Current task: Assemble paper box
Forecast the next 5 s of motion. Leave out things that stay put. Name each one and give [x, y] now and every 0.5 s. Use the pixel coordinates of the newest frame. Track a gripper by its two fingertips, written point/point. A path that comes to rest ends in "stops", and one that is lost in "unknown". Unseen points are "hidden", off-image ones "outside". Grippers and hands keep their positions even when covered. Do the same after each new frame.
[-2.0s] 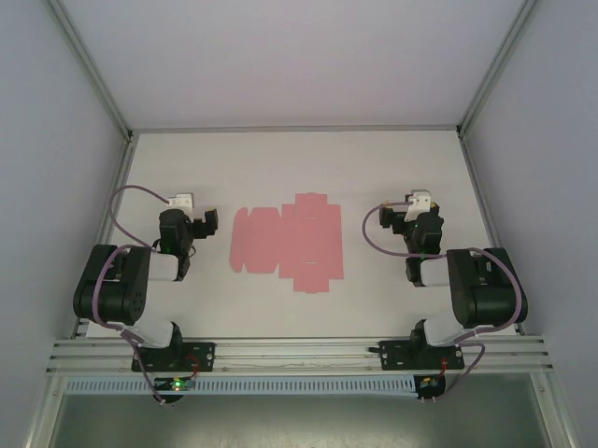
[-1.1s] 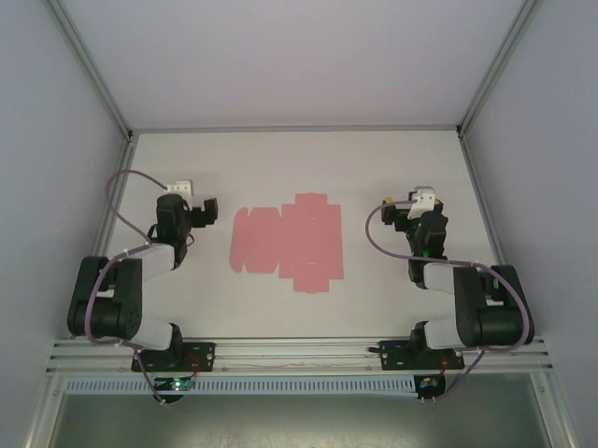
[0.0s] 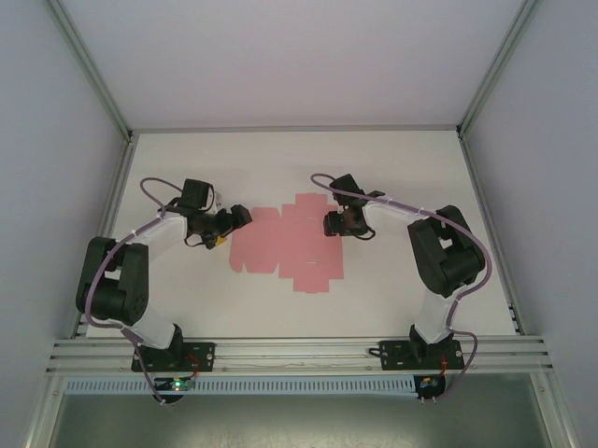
pink paper box blank: [290, 242] [294, 241] [294, 241] [295, 241] [292, 243] [287, 245] [287, 245] [289, 244] [291, 243] [289, 234] [285, 220]
robot's left gripper: [228, 236]/[250, 220] [242, 241]/[261, 229] [234, 229]/[254, 220] [239, 243]/[257, 235] [242, 243]/[259, 233] [243, 229]/[261, 220] [223, 266]/[245, 256] [229, 265]/[249, 256] [236, 263]/[254, 252] [253, 252]/[266, 243] [270, 225]/[280, 221]
robot's right gripper: [329, 228]/[345, 227] [330, 230]/[344, 229] [331, 229]/[344, 229] [332, 229]/[343, 229] [332, 229]/[343, 229] [332, 227]/[342, 228] [330, 228]/[339, 228] [328, 228]/[336, 228] [327, 228]/[334, 228] [326, 224]/[332, 225] [310, 225]/[316, 225]

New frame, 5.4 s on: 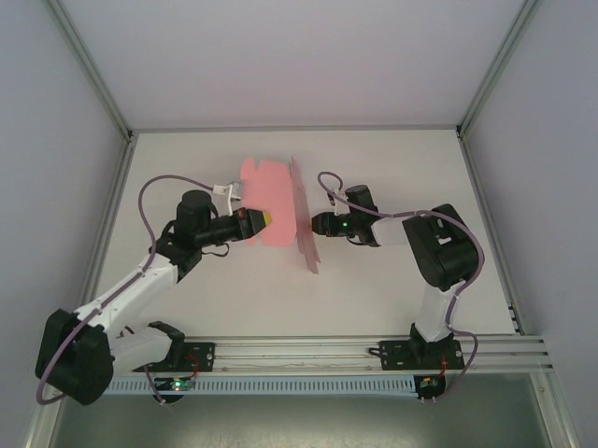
pink paper box blank: [282, 209] [286, 176] [306, 183] [305, 179] [310, 187] [315, 194] [311, 220] [319, 268] [315, 274] [313, 272] [305, 262]
robot's left gripper: [270, 216]/[270, 216] [265, 201]/[265, 202] [269, 217]/[269, 218] [253, 209]/[254, 210] [249, 203]/[249, 203] [252, 222]/[259, 222] [201, 238]/[228, 229] [221, 217]/[253, 218] [280, 205]/[293, 219] [293, 211]/[295, 213] [291, 205]/[293, 207]
robot's right gripper: [310, 225]/[317, 225] [340, 191]/[353, 187] [353, 182]/[356, 167] [362, 174]/[363, 170] [342, 169]/[343, 169] [343, 172]/[343, 172] [329, 198]/[329, 198] [323, 220]/[323, 220] [318, 226]/[318, 226] [318, 223]/[318, 223] [314, 217]/[314, 217]

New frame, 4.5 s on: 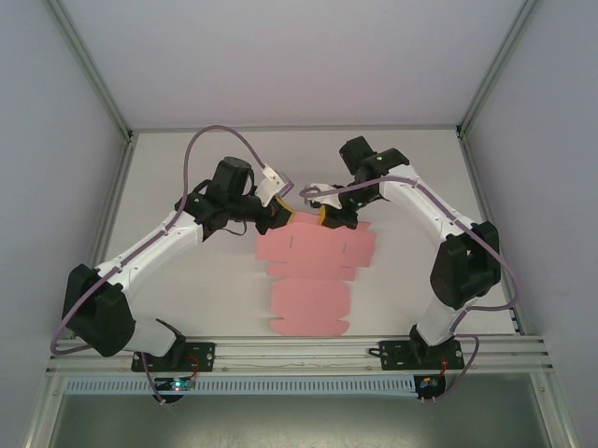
pink paper box blank: [313, 272] [305, 262] [298, 256] [296, 254] [298, 257] [300, 256] [301, 253] [296, 249] [296, 243] stops
robot's left gripper: [293, 211]/[295, 213] [291, 205]/[293, 207] [274, 186]/[299, 205] [268, 186]/[297, 192] [275, 189]/[297, 193] [286, 192]/[294, 195] [296, 200]/[302, 205] [302, 202]/[309, 209] [262, 199]/[292, 217] [238, 221]/[259, 223] [252, 216]/[263, 219]
robot's right gripper: [318, 223]/[318, 223] [313, 217]/[314, 217] [310, 213]/[310, 212] [311, 209]/[311, 209] [313, 214]/[313, 214] [314, 213]/[314, 213] [314, 209]/[314, 209] [312, 206]/[312, 206] [315, 203]/[315, 203] stops

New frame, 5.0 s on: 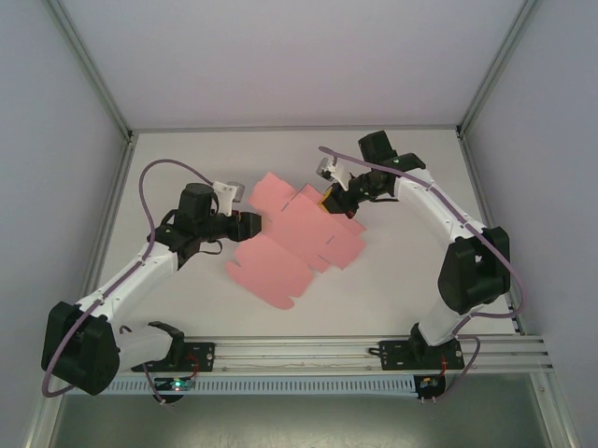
pink paper box blank: [293, 241] [305, 240] [301, 236] [300, 239] [300, 243] [296, 240] [300, 244] [301, 247] [292, 255] [298, 258] [304, 251]
robot's left gripper: [251, 216]/[263, 219] [268, 221]/[268, 221] [283, 230]/[284, 230] [266, 223]/[289, 237] [249, 233]/[277, 240] [262, 227]/[281, 230] [268, 235]/[280, 235] [269, 234]/[277, 232] [254, 242]/[267, 239] [221, 238]/[247, 230] [200, 235]/[228, 220]
robot's right gripper: [319, 204]/[319, 204] [325, 200]/[325, 200] [321, 199]/[321, 199] [317, 205]/[317, 205] [315, 202]/[315, 201] [311, 202]/[311, 202] [304, 211]/[304, 211] [300, 225]/[300, 224] [294, 227]/[294, 227] [300, 222]/[300, 222] [300, 219]/[300, 219]

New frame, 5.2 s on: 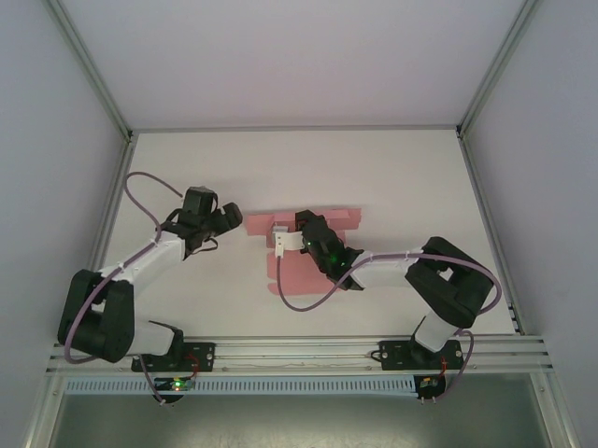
pink paper box blank: [304, 246] [305, 250] [306, 253] [308, 255] [310, 253] [312, 246] [315, 258] [314, 259] [316, 260] [322, 261] [323, 262]
robot's left gripper: [210, 224]/[235, 212] [251, 199]/[266, 200] [256, 215]/[268, 219] [260, 214]/[270, 220] [268, 224]/[270, 225] [277, 220]/[277, 220] [279, 226]/[286, 225] [236, 215]/[269, 212] [242, 232]/[263, 234] [277, 235]/[292, 242] [291, 235]/[302, 243]
robot's right gripper: [297, 213]/[297, 213] [297, 216]/[297, 216] [298, 218]/[298, 218] [299, 218]/[299, 218] [301, 219]/[301, 219] [303, 210]/[303, 210] [307, 220]/[307, 219] [307, 222]/[307, 222] [309, 222]/[309, 222] [311, 225]/[311, 224] [317, 226]/[317, 226]

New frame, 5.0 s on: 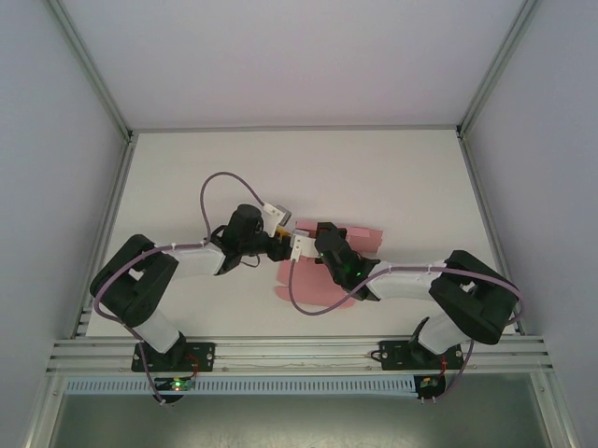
pink paper box blank: [323, 262] [321, 264] [323, 265] [323, 268] [322, 272] [321, 268] [319, 267] [316, 267] [317, 267] [322, 258] [315, 231]
robot's left gripper: [292, 235]/[303, 243] [283, 250]/[295, 258] [291, 246]/[304, 256] [288, 245]/[303, 258] [289, 250]/[302, 264] [295, 246]/[303, 252] [294, 243]/[295, 243] [295, 236]/[296, 236] [295, 238]/[296, 238] [299, 235]/[300, 235] [284, 201]/[284, 201]
robot's right gripper: [317, 226]/[317, 226] [312, 229]/[312, 228] [315, 229]/[315, 229] [316, 230]/[316, 230] [314, 234]/[314, 234] [316, 232]/[316, 232] [315, 233]/[315, 233] [318, 234]/[318, 233] [323, 234]/[323, 233] [320, 243]/[326, 230] [323, 208]/[356, 177]

